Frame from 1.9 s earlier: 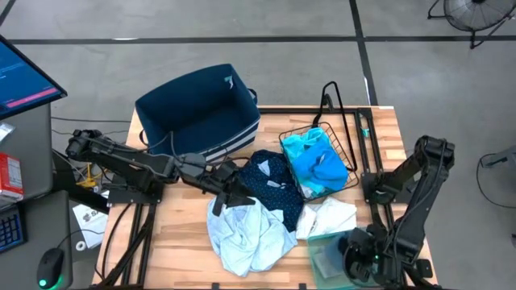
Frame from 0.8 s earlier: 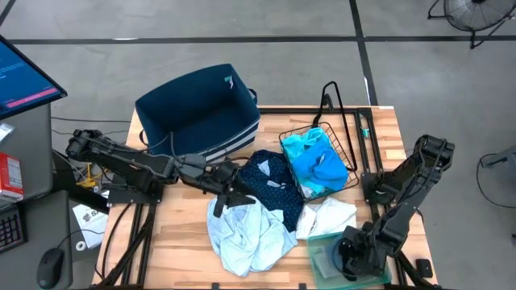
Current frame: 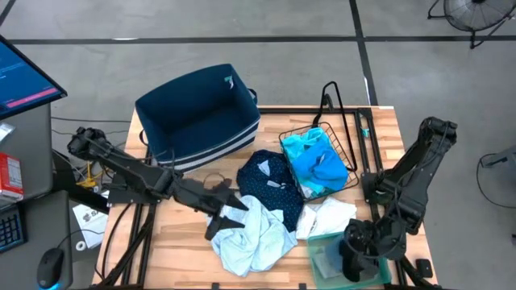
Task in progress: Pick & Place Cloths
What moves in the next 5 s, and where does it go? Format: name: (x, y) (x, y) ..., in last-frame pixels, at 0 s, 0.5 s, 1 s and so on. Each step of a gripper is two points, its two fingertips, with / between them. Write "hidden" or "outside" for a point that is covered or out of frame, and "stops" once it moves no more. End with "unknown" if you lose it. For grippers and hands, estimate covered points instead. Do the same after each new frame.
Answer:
light blue shirt: (250, 235) (250, 235) (250, 235) (251, 235) (250, 230) (238, 221) (224, 211) (215, 198) (215, 181) (219, 171) (224, 167)
robot's left gripper: (249, 211)/(245, 225) (237, 211)/(236, 226) (239, 214)/(240, 228) (238, 221)/(239, 226) (240, 213)/(240, 213) (231, 194)/(231, 194) (216, 182)/(216, 182) (181, 170)/(180, 170) (180, 150)/(179, 150) (215, 121)/(215, 121) (222, 127)/(222, 128)
robot's right gripper: (352, 268)/(355, 255) (348, 268)/(351, 254) (346, 267)/(350, 253) (346, 266)/(349, 253) (343, 265)/(347, 251) (336, 259)/(339, 245) (311, 248)/(310, 234) (290, 229)/(284, 214) (274, 186)/(271, 168) (256, 169)/(257, 152) (229, 170)/(232, 149)

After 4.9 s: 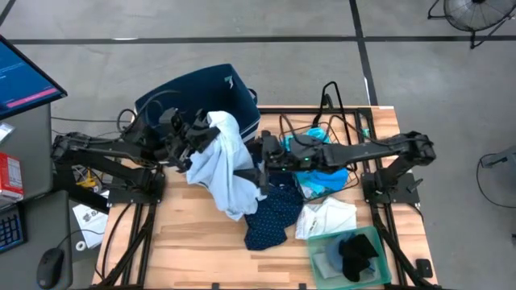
light blue shirt: (225, 166) (221, 169) (221, 172) (231, 164) (261, 129) (274, 125) (284, 122) (280, 123) (271, 127) (258, 134) (245, 139)
robot's left gripper: (222, 127)/(222, 127) (224, 138)/(224, 138) (228, 146)/(228, 146) (222, 160)/(221, 160) (225, 183)/(225, 183) (247, 163)/(246, 167) (261, 156)/(261, 176) (268, 149)/(273, 166) (269, 127)/(272, 141) (249, 110)/(248, 125) (244, 113)/(240, 129)
robot's right gripper: (234, 170)/(237, 150) (210, 169)/(216, 147) (212, 167)/(213, 158) (227, 147)/(227, 146) (260, 108)/(261, 108) (280, 95)/(280, 94) (291, 92)/(291, 92) (287, 93)/(287, 92) (274, 107)/(275, 106) (273, 129)/(273, 128) (253, 139)/(254, 137)

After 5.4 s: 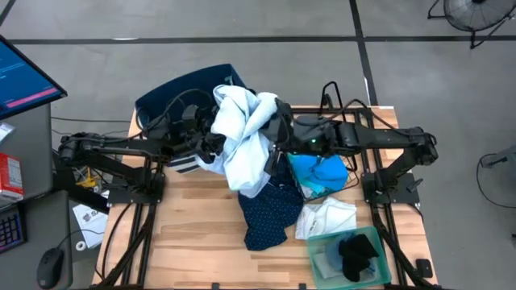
light blue shirt: (241, 139) (239, 138) (236, 138) (231, 128) (221, 105) (214, 97) (214, 111) (214, 120) (214, 126) stops
robot's left gripper: (244, 116)/(240, 131) (246, 120)/(241, 136) (246, 125)/(237, 140) (224, 128)/(219, 143) (208, 109)/(210, 124) (199, 91)/(208, 103) (196, 95)/(209, 105) (195, 99)/(208, 108) (182, 102)/(197, 110) (189, 110)/(201, 118) (196, 125)/(192, 141)
robot's right gripper: (247, 143)/(253, 127) (229, 152)/(234, 130) (234, 141)/(234, 139) (238, 104)/(239, 102) (234, 63)/(235, 61) (218, 61)/(219, 60) (220, 94)/(223, 90) (230, 114)/(237, 99) (246, 119)/(252, 100) (266, 153)/(270, 134) (294, 189)/(298, 169)

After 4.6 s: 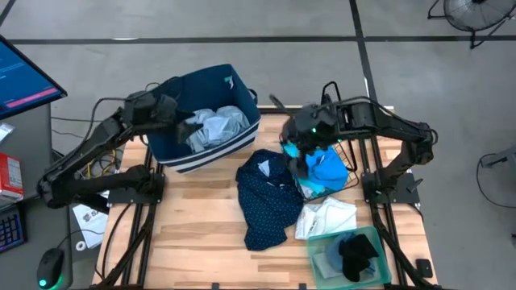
navy dotted shirt: (268, 198) (268, 198) (268, 198) (268, 198) (268, 197) (268, 197) (268, 194) (262, 179) (232, 147) (181, 116) (129, 85)
black wire basket: (318, 162) (318, 162) (318, 162) (318, 162) (318, 162) (318, 162) (318, 162) (317, 164) (313, 166) (310, 167) (306, 168)
turquoise cloth: (306, 155) (306, 155) (306, 155) (306, 155) (306, 155) (306, 155) (306, 155) (304, 156) (300, 159) (295, 160) (291, 162)
bright blue cloth: (321, 167) (321, 167) (321, 167) (321, 167) (321, 167) (321, 167) (321, 167) (320, 168) (317, 170) (314, 171) (311, 172)
robot's left gripper: (195, 114)/(203, 124) (201, 130)/(197, 147) (240, 173)/(239, 192) (250, 191)/(250, 210) (271, 199)/(271, 217) (270, 202)/(272, 218) (267, 208)/(267, 209) (270, 190)/(270, 191) (217, 120)/(218, 122) (130, 66)/(132, 68) (101, 40)/(104, 41)
robot's right gripper: (275, 162)/(278, 143) (297, 197)/(300, 177) (311, 228)/(313, 207) (315, 235)/(318, 213) (319, 241)/(321, 219) (322, 244)/(324, 222) (322, 244)/(324, 222) (320, 243)/(323, 220) (317, 239)/(320, 216) (312, 231)/(316, 209) (307, 224)/(313, 204)

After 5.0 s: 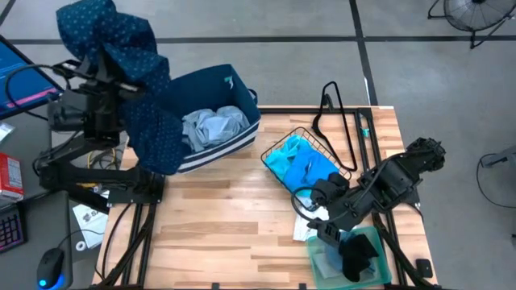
navy dotted shirt: (129, 85) (161, 93) (193, 101) (196, 122) (198, 130) stops
robot's left gripper: (101, 40)/(104, 41) (143, 13)/(146, 14) (209, 54)/(210, 56) (205, 100)/(206, 101) (203, 117)/(208, 125) (205, 117)/(215, 127) (193, 108)/(196, 120) (198, 109)/(202, 121) stops
robot's right gripper: (307, 224)/(313, 204) (306, 224)/(312, 204) (306, 224)/(311, 203) (306, 224)/(312, 203) (306, 224)/(313, 204) (314, 218)/(325, 201) (331, 224)/(348, 215) (320, 224)/(336, 217) (308, 226)/(323, 219) (310, 223)/(321, 218) (304, 208)/(308, 206)

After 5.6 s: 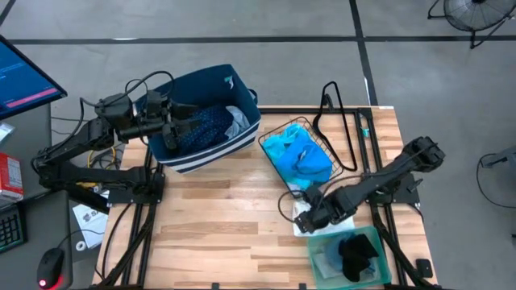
white cloth: (323, 216) (321, 215) (309, 195) (289, 164) (304, 150) (309, 163) (306, 167) stops
robot's left gripper: (200, 108)/(203, 119) (199, 108)/(203, 119) (199, 107)/(203, 119) (199, 107)/(203, 119) (200, 108)/(203, 119) (199, 107)/(203, 119) (199, 107)/(203, 119) (199, 108)/(203, 119) (180, 111)/(182, 119) (181, 140)/(181, 140) (180, 149)/(180, 149)
robot's right gripper: (303, 217)/(315, 210) (299, 224)/(311, 216) (304, 223)/(304, 223) (290, 177)/(290, 177) (314, 143)/(315, 142) (305, 161)/(306, 161) (299, 168)/(302, 166) (293, 158)/(303, 150) (324, 139)/(332, 130) (336, 150)/(337, 150) (350, 148)/(350, 147)

